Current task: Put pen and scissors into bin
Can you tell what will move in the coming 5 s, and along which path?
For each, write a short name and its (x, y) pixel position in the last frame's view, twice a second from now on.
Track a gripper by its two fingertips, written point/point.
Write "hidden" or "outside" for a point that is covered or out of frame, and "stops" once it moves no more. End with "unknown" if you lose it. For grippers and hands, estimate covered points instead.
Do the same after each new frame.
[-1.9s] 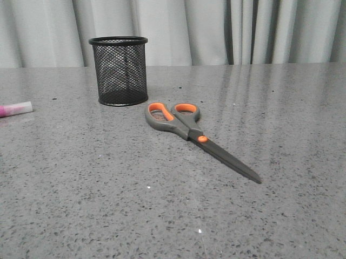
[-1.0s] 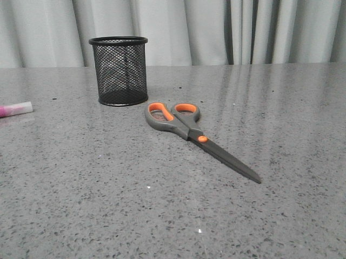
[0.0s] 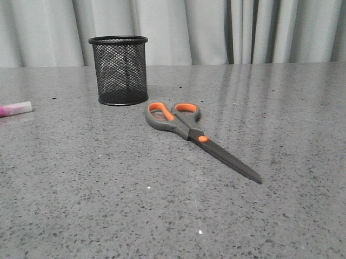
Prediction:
pink pen with white cap: (1, 112) (1, 112) (1, 112) (1, 112) (1, 112) (1, 112) (15, 97) hidden (119, 12) (124, 47) (122, 59)
left gripper: outside outside outside outside (2, 117)/(2, 107) (7, 122)/(9, 112) (38, 93)/(42, 88) outside outside outside outside

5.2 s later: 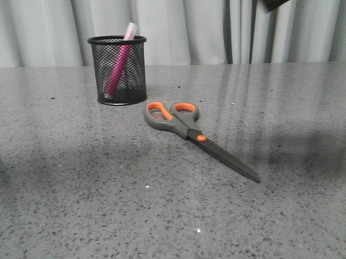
grey and orange scissors: (196, 135) (196, 135) (196, 135) (201, 130) hidden (114, 6) (118, 32) (115, 42) (105, 45) stops
right gripper: (269, 10)/(305, 0) (175, 110)/(218, 100) (179, 141)/(208, 131) (187, 135)/(202, 132) outside outside (112, 26)/(120, 24) (112, 29)/(123, 28) outside outside outside

